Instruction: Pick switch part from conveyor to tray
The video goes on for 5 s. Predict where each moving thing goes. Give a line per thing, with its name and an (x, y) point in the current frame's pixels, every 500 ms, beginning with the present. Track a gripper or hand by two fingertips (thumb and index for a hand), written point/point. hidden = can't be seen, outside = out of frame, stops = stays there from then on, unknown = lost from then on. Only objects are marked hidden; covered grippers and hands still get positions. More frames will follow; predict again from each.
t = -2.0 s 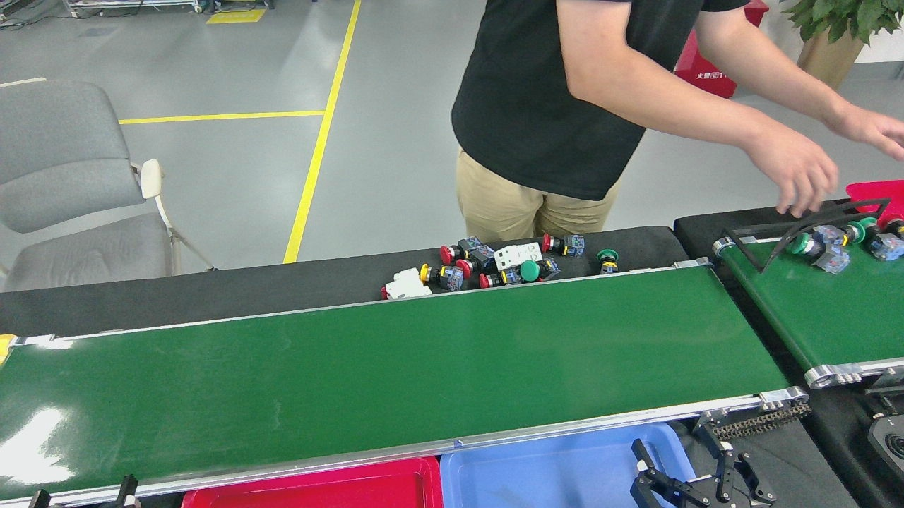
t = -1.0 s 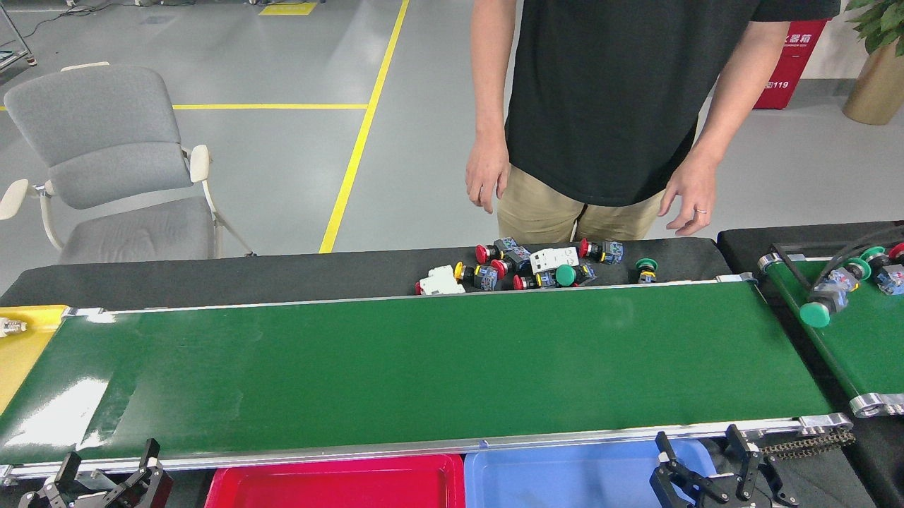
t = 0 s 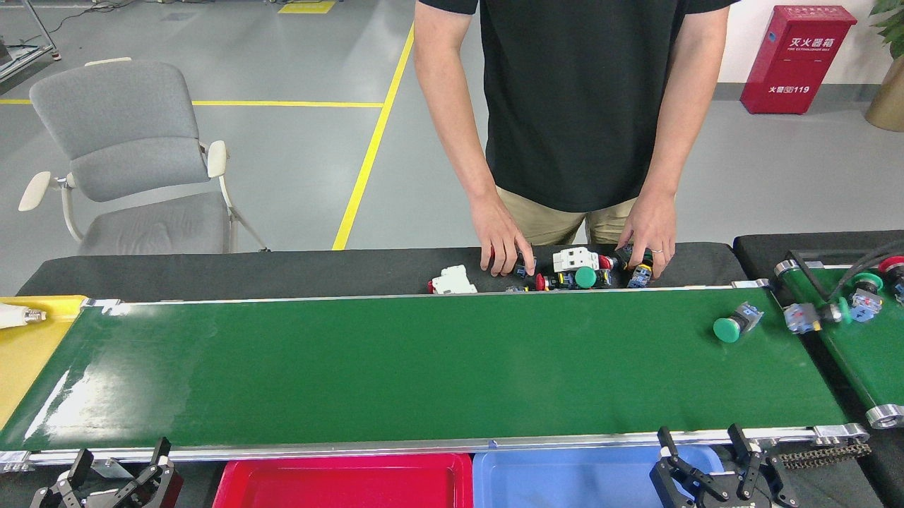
green push-button switch: (737, 323) (705, 321) (677, 323) (647, 324) (621, 325) (607, 315) (548, 345) (412, 437) hidden hidden hidden
green push-button switch: (815, 316) (748, 305) (706, 301) (675, 301) (649, 301) (625, 291) (599, 285) (567, 286) (529, 286) (506, 286) (492, 276)
green push-button switch: (864, 296) (831, 305) (801, 329) (767, 347) (740, 354) (708, 355) (678, 356) (642, 356) (600, 356) (574, 357) (548, 358)
red push-button switch: (896, 278) (877, 285) (855, 293) (843, 305) (799, 314) (765, 315) (738, 317) (702, 316) (661, 315) (636, 318) (613, 319)
red push-button switch: (621, 261) (644, 237) hidden hidden (893, 279) (879, 297) (865, 315) (838, 337) (783, 367) (757, 371) (733, 375)
red push-button switch: (511, 264) (499, 243) hidden hidden hidden (879, 292) (867, 297) (829, 313) (772, 337) (746, 340) (723, 343)
red push-button switch: (521, 267) (496, 254) hidden hidden hidden hidden hidden (876, 321) (829, 316) (777, 326) (752, 333)
green push-button switch: (641, 271) (658, 250) hidden hidden hidden hidden hidden (878, 293) (851, 297) (837, 309) (803, 327)
white circuit breaker: (575, 260) (572, 260) (574, 261) (575, 261) (578, 261) (592, 254) (612, 234) hidden (895, 292) (882, 304) (866, 315)
white circuit breaker: (453, 282) (450, 282) (453, 282) (453, 282) (456, 281) (460, 278) (497, 254) (620, 204) (826, 176) hidden hidden
human hand on the left: (523, 255)/(531, 274) (603, 243)/(592, 273) (854, 270)/(836, 298) (810, 209)/(799, 229) (588, 213)/(575, 220) (501, 255)/(471, 260) (514, 249)/(480, 253) (629, 197)/(612, 210) (806, 158)/(812, 190) (564, 233)/(544, 244) (514, 248)/(466, 251)
human hand on the right: (619, 248)/(630, 268) (636, 220)/(657, 237) outside outside (650, 207)/(651, 236) (612, 225)/(617, 246) (616, 224)/(619, 240) outside (815, 165)/(831, 196) outside (843, 186)/(865, 201)
robot's left gripper: (92, 453)/(164, 443) (92, 458)/(164, 449) (96, 458)/(168, 449) (115, 457)/(184, 449) (122, 454)/(191, 448) (122, 455)/(190, 448) (118, 459)/(187, 451) (116, 457)/(185, 450) (96, 470)/(169, 463) (108, 464)/(179, 459) (111, 456)/(181, 452)
robot's right gripper: (731, 429)/(666, 431) (745, 421)/(679, 421) (717, 360)/(654, 359) (674, 342)/(615, 341) (643, 324)/(589, 324) (607, 322)/(606, 322) (551, 333)/(550, 334) (427, 432)/(390, 493) (621, 444)/(564, 456) (634, 383)/(572, 386) (559, 349)/(537, 351)

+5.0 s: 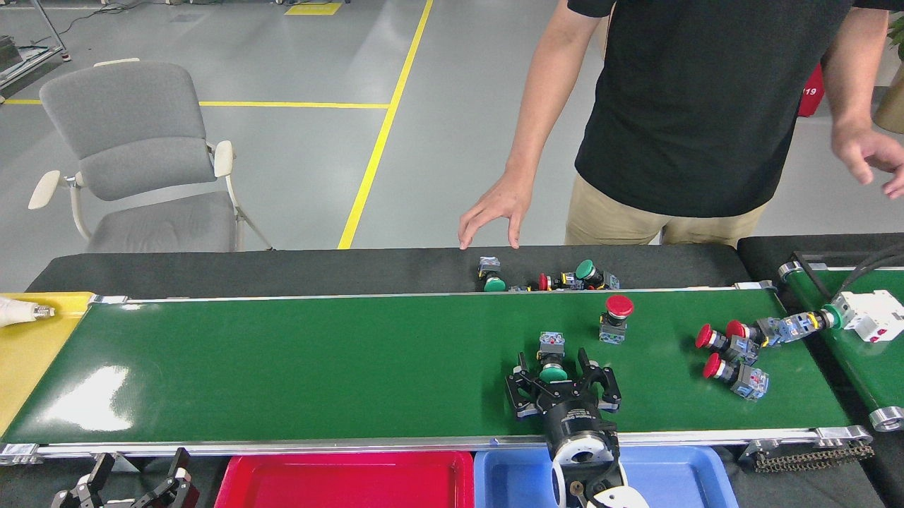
green push-button switch: (492, 275) (504, 283) (575, 274) (626, 260) hidden hidden hidden (887, 279) (870, 282) (826, 277) (787, 281)
green push-button switch: (552, 358) (504, 363) (371, 484) (335, 487) (339, 486) (343, 484) (345, 482) (347, 482) (334, 483) (308, 491) (296, 496)
red push-button switch: (616, 319) (582, 320) (554, 322) (509, 320) (484, 321) (459, 322) (434, 322) (406, 323) (370, 324) (317, 332) (271, 339)
red push-button switch: (736, 375) (702, 377) (673, 377) (627, 374) (599, 376) (574, 373) (546, 362) (514, 358) (426, 426) (360, 491) (354, 499)
red push-button switch: (726, 343) (695, 344) (666, 346) (621, 343) (595, 345) (568, 344) (542, 334) (509, 326) hidden hidden hidden
red push-button switch: (754, 333) (726, 333) (698, 334) (654, 330) (629, 333) (605, 334) (579, 329) (551, 326) (516, 325) (466, 326) (423, 328)
green push-button switch: (805, 325) (783, 353) (753, 354) (707, 349) (682, 352) (658, 355) (634, 352) (610, 354) (576, 353) (524, 351) (481, 352)
white circuit breaker: (869, 315) (832, 321) (800, 327) (759, 329) (735, 333) (712, 336) (687, 338) (660, 339) (624, 339) (572, 334) (529, 333)
white circuit breaker: hidden hidden (897, 294) (856, 294) (842, 309) (819, 324) (794, 332) (770, 338) (734, 338) (680, 330) (635, 326)
red push-button switch: (559, 281) (562, 281) (610, 271) (617, 269) (815, 263) (898, 285) (880, 306) (853, 314) (787, 317) (708, 309) (664, 305)
green push-button switch: (596, 275) (600, 276) (641, 271) (677, 237) hidden hidden hidden (901, 305) (887, 312) (842, 313) (786, 317)
yellow push-button switch: (520, 289) (526, 288) (578, 285) (572, 282) (577, 283) (582, 284) (586, 280) (590, 265) (740, 235) (857, 242) (837, 263)
red push-button switch: hidden hidden hidden (614, 282) (615, 285) (618, 287) (627, 286) (646, 281) (785, 237) (894, 232) (876, 253)
human hand on the left: (514, 246)/(465, 247) (520, 278)/(486, 290) (576, 264)/(565, 284) (633, 251)/(622, 268) (820, 243)/(813, 260) (743, 232)/(732, 250) (593, 246)/(580, 269) (591, 247)/(579, 266) (734, 215)/(723, 240) (756, 198)/(745, 219) (595, 209)/(581, 223)
human hand on the right: (866, 181)/(888, 193) (607, 240)/(621, 280) (638, 254)/(654, 285) (667, 230)/(681, 254) outside (846, 212)/(852, 222) (758, 229)/(759, 244) (687, 257)/(683, 274) (781, 229)/(785, 242) (864, 189)/(869, 197) (816, 202)/(821, 210)
robot's left gripper: (111, 456)/(181, 452) (111, 456)/(182, 452) (111, 455)/(181, 451) (104, 461)/(175, 456) (111, 460)/(181, 456) (119, 452)/(188, 449) (138, 428)/(206, 427) (161, 420)/(226, 422) (188, 397)/(252, 403) (286, 347)/(342, 357) (256, 343)/(310, 345)
robot's right gripper: (565, 350)/(535, 352) (506, 354)/(496, 357) (412, 447)/(367, 504) (662, 449)/(597, 450) (671, 383)/(612, 395) (593, 369)/(543, 390) (547, 337)/(524, 347) (517, 345)/(516, 345) (416, 413)/(373, 470) (455, 413)/(408, 463) (657, 393)/(596, 392)

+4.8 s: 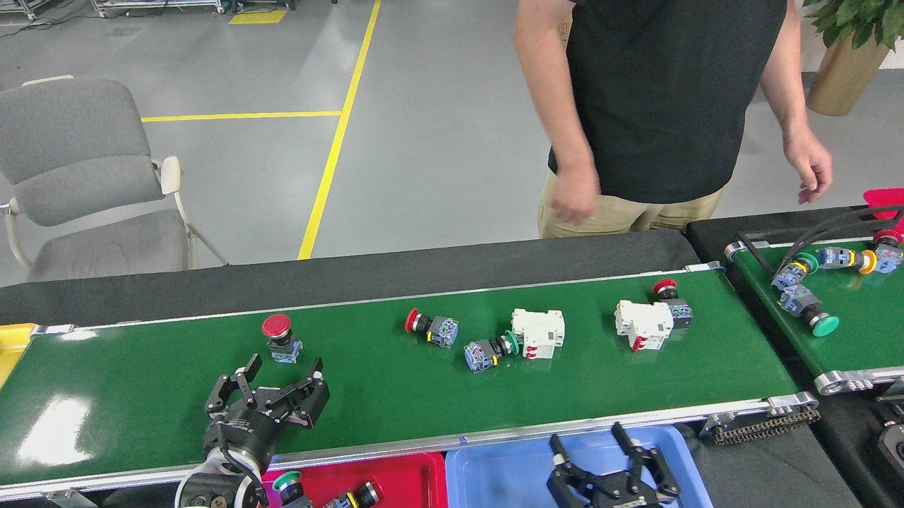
green push-button switch: (794, 271) (773, 301) (778, 327) (761, 339) (713, 333) (657, 325) (616, 323) (591, 325) (564, 329) (536, 332) (510, 335)
green push-button switch: (295, 497) (299, 494) (326, 485) (338, 479) (325, 485) (307, 493) (300, 496) (305, 493) (309, 491) (311, 490) (316, 487)
red push-button switch: (281, 339) (251, 339) (306, 378) (387, 464) hidden hidden hidden hidden hidden hidden hidden
red push-button switch: (353, 500) (357, 497) (381, 490) (392, 487) (379, 492) (364, 498) (359, 499) (362, 496) (365, 495) (368, 494) (374, 491)
red push-button switch: (432, 327) (405, 330) (406, 326) (391, 325) (346, 329) (292, 338) (253, 344) (229, 343) (204, 343) (176, 344) (155, 339)
green push-button switch: (490, 351) (461, 354) (460, 353) (443, 353) (396, 357) (342, 365) (303, 370) (280, 368) (273, 365) (306, 390) (365, 500)
white circuit breaker: (538, 332) (509, 335) (510, 339) (494, 340) (449, 342) (396, 347) (358, 350) (336, 350) (325, 348) (324, 347) (301, 347)
white circuit breaker: (644, 325) (617, 328) (620, 338) (606, 336) (587, 397) (580, 466) (580, 495) (582, 494) hidden (596, 498) (599, 498)
red push-button switch: (672, 303) (647, 307) (652, 319) (642, 324) (602, 321) (551, 318) (513, 318) (489, 320) (462, 322) (434, 325) (411, 325)
green push-button switch: (808, 309) (739, 334) (739, 356) (727, 366) (680, 362) (625, 355) (585, 354) (560, 357) (526, 362) (433, 400) (343, 480)
yellow push-button switch: (847, 260) (815, 268) (845, 303) (817, 317) (757, 314) (699, 306) (657, 302) (633, 306) (608, 310) (579, 312) (557, 316)
red push-button switch: (887, 251) (852, 257) (875, 284) (880, 307) (840, 313) (751, 301) (682, 293) (661, 296) (636, 300) (609, 302) (589, 306)
human hand on the right: (809, 190)/(802, 199) (831, 226)/(861, 233) (854, 247)/(891, 251) (869, 256)/(902, 259) (853, 250)/(897, 256) (821, 237)/(877, 246) (805, 232)/(864, 241) (810, 235)/(871, 245) (815, 238)/(878, 248) (820, 240)/(883, 250) (833, 245)/(893, 255)
robot's left gripper: (258, 354)/(314, 358) (250, 337)/(288, 335) (289, 348)/(295, 349) (318, 416)/(365, 454) (173, 439)/(238, 440) (190, 435)/(254, 438) (223, 385)/(280, 392) (239, 374)/(294, 382) (266, 367)/(277, 368) (288, 394)/(306, 401) (273, 441)/(322, 475)
robot's right gripper: (635, 425)/(576, 431) (664, 361)/(603, 356) (648, 354)/(590, 350) (615, 337)/(601, 336) (601, 346)/(597, 346) (626, 459)/(570, 485) (664, 420)/(600, 421) (591, 357)/(534, 362) (547, 360)/(543, 361) (437, 398)/(423, 411) (404, 459)/outside

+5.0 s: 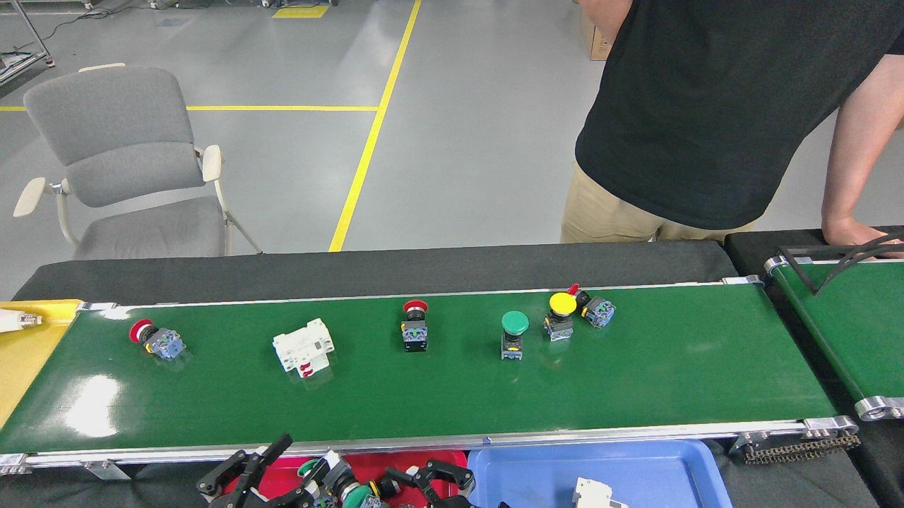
green push-button switch: (513, 334) (480, 337) (449, 338) (424, 337) (411, 334) (398, 331) (360, 331) (323, 333) (288, 335) (232, 347) (182, 357)
green push-button switch: (316, 487) (312, 489) (312, 488) (320, 483) (337, 477) (349, 471) (343, 475) (338, 477) (333, 478) (316, 487) (304, 493)
red push-button switch: hidden hidden hidden (410, 506) (423, 504) (434, 503) (428, 504) hidden hidden hidden hidden
red push-button switch: (374, 491) (372, 493) (373, 493) (380, 489) (395, 482) (404, 478) (399, 481) (394, 481) (390, 481) (375, 487) (365, 491)
red push-button switch: (158, 339) (124, 342) (97, 342) (81, 335) (79, 328) (82, 323) (67, 328) (57, 333) (49, 338) (19, 357) (1, 370)
green push-button switch: (364, 500) (366, 502) (369, 503) (377, 502) (392, 499) (401, 495) (396, 498) (393, 498) (391, 499) hidden hidden
white circuit breaker: (304, 347) (270, 351) (241, 352) (220, 346) (216, 333) (222, 319) (223, 304) (228, 303) (237, 305) (422, 406) (520, 478)
red push-button switch: (414, 325) (383, 327) (354, 329) (332, 326) (324, 319) (314, 313) (278, 314) (243, 318) (209, 321) (151, 335) (102, 348)
green push-button switch: (343, 480) (344, 482) (347, 481) (354, 476) (369, 469) (380, 462) (374, 466) (368, 468) (363, 469) (347, 477) (336, 482)
yellow push-button switch: (559, 316) (528, 318) (499, 319) (475, 318) (465, 317) (451, 315) (412, 315) (376, 316) (342, 318) (288, 327) (241, 334)
red push-button switch: (592, 306) (561, 307) (532, 308) (510, 309) (501, 309) (493, 305) (473, 301) (449, 380) (435, 465) (436, 471) (422, 472)
human hand on the right: (833, 246)/(893, 255) (831, 244)/(891, 254) (832, 244)/(892, 254) (842, 249)/(897, 258) (871, 261)/(902, 266) (893, 271)/(903, 275) (883, 265)/(903, 269) (876, 261)/(903, 265) (870, 258)/(903, 261) (840, 246)/(892, 254) (818, 237)/(880, 248)
robot's left gripper: (280, 441)/(328, 475) (144, 453)/(209, 456) (161, 414)/(229, 417) (195, 361)/(253, 359) (186, 342)/(240, 336) (215, 328)/(232, 325) (219, 317)/(226, 316) (225, 319)/(232, 319) (231, 316)/(240, 317) (421, 424)/(429, 431) (494, 459)/outside
robot's right gripper: (399, 467)/outside (618, 426)/(561, 435) (635, 361)/(577, 368) (562, 321)/(512, 336) (531, 304)/(487, 318) (499, 313)/(496, 314) (481, 301)/(480, 302) (443, 410)/(420, 437) (436, 413)/(393, 470) (759, 375)/(691, 369) (761, 382)/(693, 376)

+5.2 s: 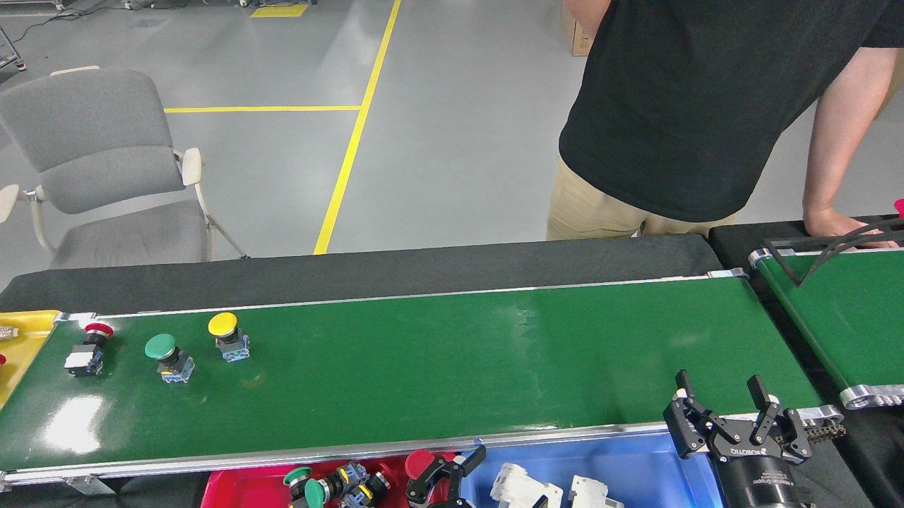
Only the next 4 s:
green push-button switch: (169, 358) (143, 358) (92, 372) (32, 390) hidden hidden hidden hidden hidden
green push-button switch: (302, 494) (305, 492) (295, 498) (281, 505) (269, 507) (264, 507) (288, 498) (307, 490) (307, 491)
red push-button switch: (364, 491) (368, 491) (359, 493) (347, 497) (337, 499) (333, 500) (352, 495) (373, 490) (374, 489)
white circuit breaker: (525, 490) (519, 495) (507, 496) (494, 495) (483, 493) (479, 492) (500, 494) (515, 496) (514, 497)
white circuit breaker: (595, 497) (597, 498) (588, 496) (575, 492) (563, 489) (558, 488) (580, 492) (595, 497) (596, 498)
red push-button switch: (89, 350) (63, 348) hidden hidden hidden hidden (1, 374) (15, 366) (12, 370)
green push-button switch: (335, 483) (337, 483) (327, 487) (314, 492) (304, 495) (301, 495) (321, 488) (344, 489) (347, 491)
yellow push-button switch: (229, 336) (202, 336) (153, 348) (96, 364) (47, 377) (31, 380) (167, 370) (260, 467) (261, 502)
red push-button switch: (421, 473) (424, 474) (414, 476) (400, 479) (389, 480) (386, 478) (407, 476) (423, 473) (422, 475)
human hand on the right: (815, 236)/(877, 247) (820, 239)/(882, 249) (801, 232)/(864, 242) (775, 222)/(836, 231) (710, 196)/(747, 207) (575, 176)/(578, 188) (522, 206)/(530, 215) (481, 233)/(490, 240) (432, 232)/(440, 239)
robot's left gripper: (483, 453)/(539, 500) (128, 421)/(201, 419) (65, 448)/(138, 437) (62, 402)/(129, 388) (42, 391)/(103, 371) (39, 385)/(51, 380) (172, 360)/(193, 363) (254, 404)/(303, 436) (88, 468)/(161, 462)
robot's right gripper: (753, 381)/(686, 376) (704, 390)/(640, 394) (675, 411)/(613, 424) (669, 409)/(608, 423) (654, 393)/(594, 409) (640, 390)/(581, 408) (653, 390)/(592, 406) (688, 386)/(625, 396) (687, 387)/(624, 396)

